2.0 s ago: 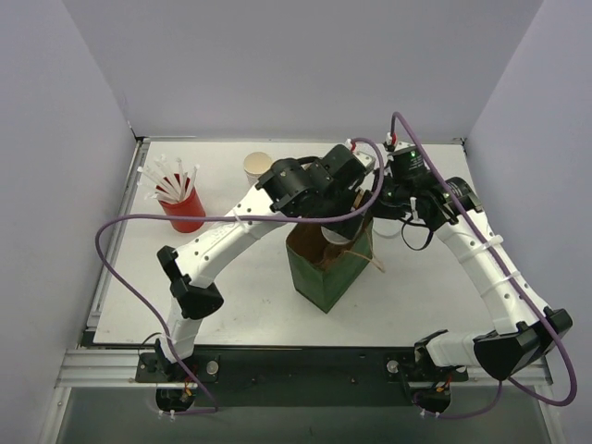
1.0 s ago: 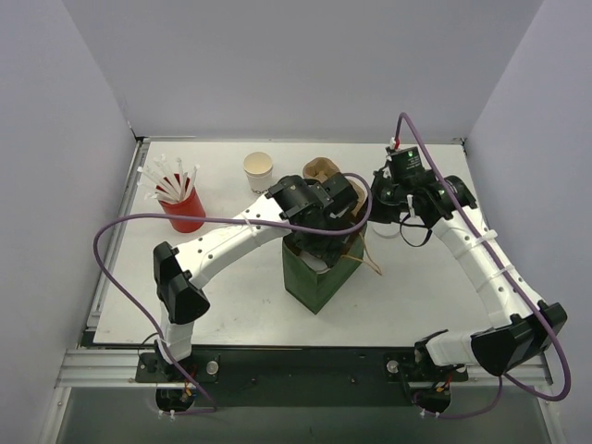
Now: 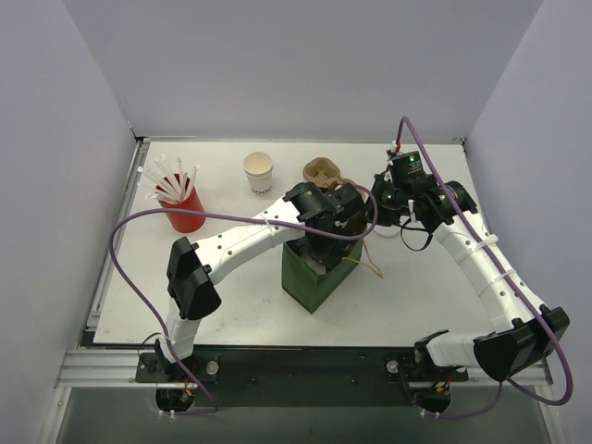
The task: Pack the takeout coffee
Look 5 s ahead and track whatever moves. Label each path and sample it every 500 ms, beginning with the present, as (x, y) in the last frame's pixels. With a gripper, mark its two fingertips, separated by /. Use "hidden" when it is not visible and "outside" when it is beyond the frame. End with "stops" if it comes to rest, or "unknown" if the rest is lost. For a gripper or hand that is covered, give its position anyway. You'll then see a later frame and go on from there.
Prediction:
green paper bag: (322, 251) (321, 246) (321, 244) (321, 242) (321, 240) (322, 238) (322, 236) (322, 236) (321, 235) (319, 236) (315, 239)
robot's left gripper: (301, 255)/(327, 270) (298, 252)/(324, 267) (297, 253)/(323, 269) (293, 256)/(318, 273) (293, 256)/(317, 273) (292, 255)/(316, 272) (291, 256)/(315, 274) (291, 256)/(314, 273) (291, 255)/(315, 273) (286, 258)/(310, 275) (271, 268)/(295, 286)
robot's right gripper: (358, 217)/(361, 218) (358, 217)/(361, 218) (359, 217)/(361, 218) (359, 217)/(362, 218) (357, 212)/(368, 216) (359, 204)/(367, 207) (359, 205)/(362, 207) (357, 205)/(362, 207) (357, 203)/(363, 205) (352, 210)/(355, 211) (339, 220)/(341, 221)

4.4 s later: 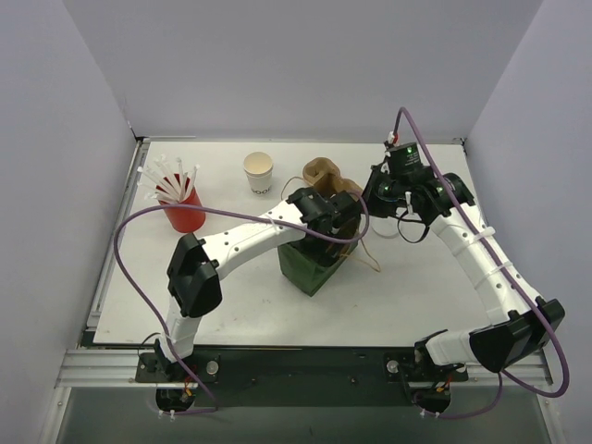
green paper bag: (319, 236) (315, 239) (312, 241) (308, 244) (309, 248) (310, 251) (313, 249) (329, 241) (366, 231) (362, 232) (358, 233)
white lidded coffee cup: hidden hidden hidden hidden hidden (308, 245) (320, 218) (313, 184) (269, 192) (274, 256) (277, 284)
brown pulp cup carrier: hidden hidden hidden hidden hidden hidden (316, 256) (334, 250) (369, 244) (366, 245) (361, 245)
robot's left gripper: (288, 257)/(312, 274) (271, 268)/(295, 286) (272, 269)/(295, 287) (274, 267)/(298, 285) (285, 250)/(310, 266) (293, 238)/(321, 253) (291, 218)/(322, 230) (276, 192)/(309, 197) (241, 212)/(274, 211) (254, 259)/(283, 266) (258, 281)/(285, 291)
robot's right gripper: (354, 208)/(356, 209) (339, 220)/(341, 221) (341, 219)/(343, 220) (343, 218)/(345, 219) (346, 215)/(348, 216) (349, 216)/(351, 217) (354, 215)/(356, 216) (372, 210)/(375, 211) (412, 210)/(414, 211) (404, 210)/(407, 212) (400, 212)/(402, 214)

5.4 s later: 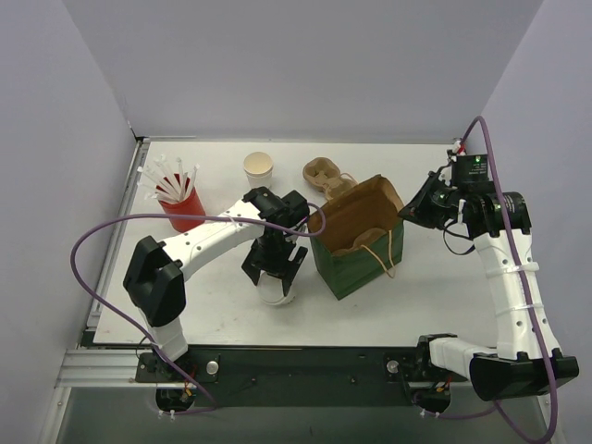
green paper bag: (357, 236) (358, 236) (360, 235) (363, 233) (366, 232) (369, 233) (367, 233) (365, 232) (364, 232) (362, 231) (357, 229)
white lidded coffee cup: (277, 287) (282, 285) (283, 283) (284, 281) (284, 280) (282, 282) (282, 280) (282, 279) (282, 276) (278, 277) (274, 283)
robot's left gripper: (258, 284)/(285, 294) (264, 281)/(291, 291) (265, 279)/(292, 289) (266, 277)/(293, 287) (266, 275)/(293, 285) (260, 282)/(288, 291) (260, 283)/(288, 292) (264, 278)/(292, 287) (264, 272)/(292, 281) (261, 274)/(289, 282) (254, 279)/(285, 289)

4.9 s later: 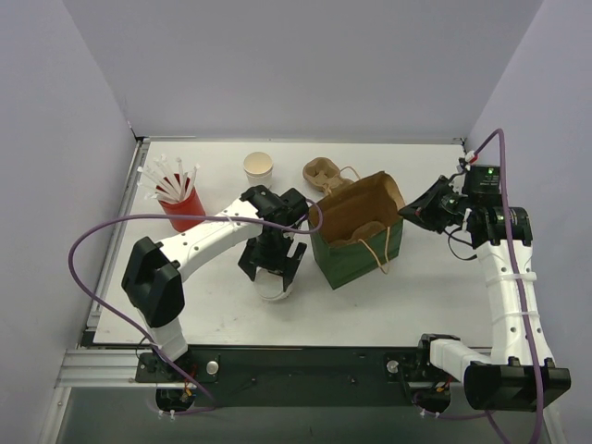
green paper bag: (357, 229) (357, 229) (358, 229) (359, 235) (361, 237) (362, 237) (367, 237) stops
brown pulp cup carrier: (358, 241) (358, 241) (359, 241) (361, 245) (363, 246) (364, 246) (368, 247) stops
robot's left gripper: (254, 279)/(285, 289) (256, 276)/(287, 287) (259, 264)/(291, 273) (249, 275)/(282, 282) (255, 273)/(288, 279) (261, 268)/(293, 274) (264, 266)/(296, 272) stops
robot's right gripper: (400, 211)/(402, 213) (400, 211)/(401, 213) (401, 212)/(403, 214) (403, 218)/(405, 220) (405, 219)/(407, 221) (405, 220)/(407, 222) (412, 220)/(414, 222) stops

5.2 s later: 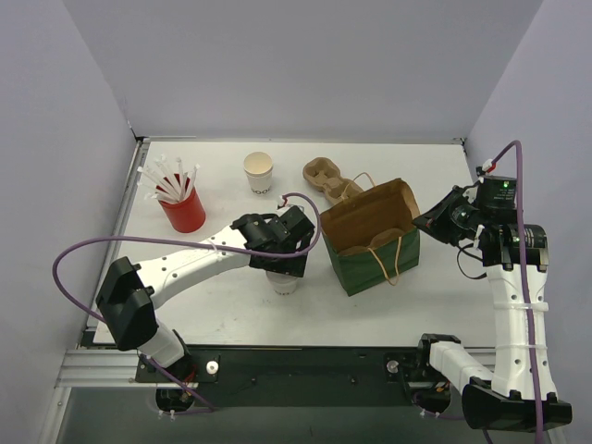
green paper bag: (371, 236) (371, 236) (371, 236) (371, 236) (351, 244) (331, 245) (307, 242) (295, 249) (292, 254) stops
white lidded coffee cup: (283, 277) (283, 276) (281, 276) (273, 276) (272, 230) (267, 194) (286, 210) (297, 222) (296, 235) (294, 243) (288, 248)
brown pulp cup carrier: (373, 247) (373, 247) (373, 247) (373, 247) (354, 256) (335, 255) hidden hidden (294, 260) (293, 261) hidden
robot's left gripper: (267, 266)/(296, 273) (268, 266)/(297, 273) (265, 267)/(294, 273) (259, 267)/(288, 274) (254, 228)/(287, 231) (227, 195)/(264, 192) (249, 208)/(283, 216) (283, 204)/(315, 215) (281, 223)/(311, 236) (280, 228)/(308, 242) (274, 238)/(301, 252)
robot's right gripper: (415, 220)/(417, 222) (415, 221)/(417, 222) (415, 221)/(417, 223) (415, 221)/(417, 223) (390, 223)/(392, 224) (371, 218)/(373, 219) (342, 209)/(344, 210) (326, 206)/(328, 207) (327, 212)/(330, 213) (331, 206)/(338, 210) (335, 206)/(338, 207)

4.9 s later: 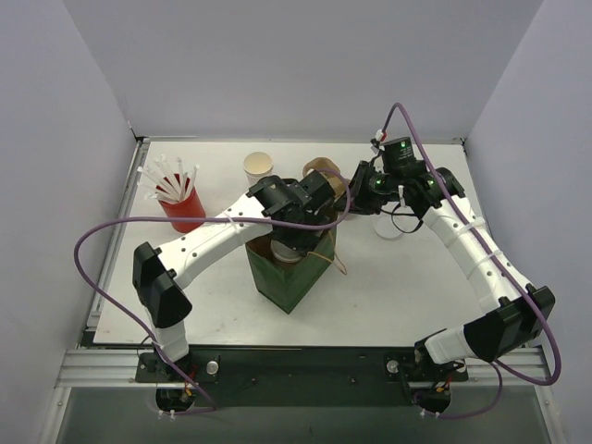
robot's left gripper: (275, 238)/(302, 252) (271, 243)/(298, 259) (271, 246)/(297, 262) (274, 250)/(298, 266) (273, 251)/(298, 267) (273, 253)/(298, 269) (276, 254)/(300, 269) (276, 254)/(300, 268) (275, 254)/(299, 269) (274, 255)/(299, 269) (269, 258)/(294, 271)

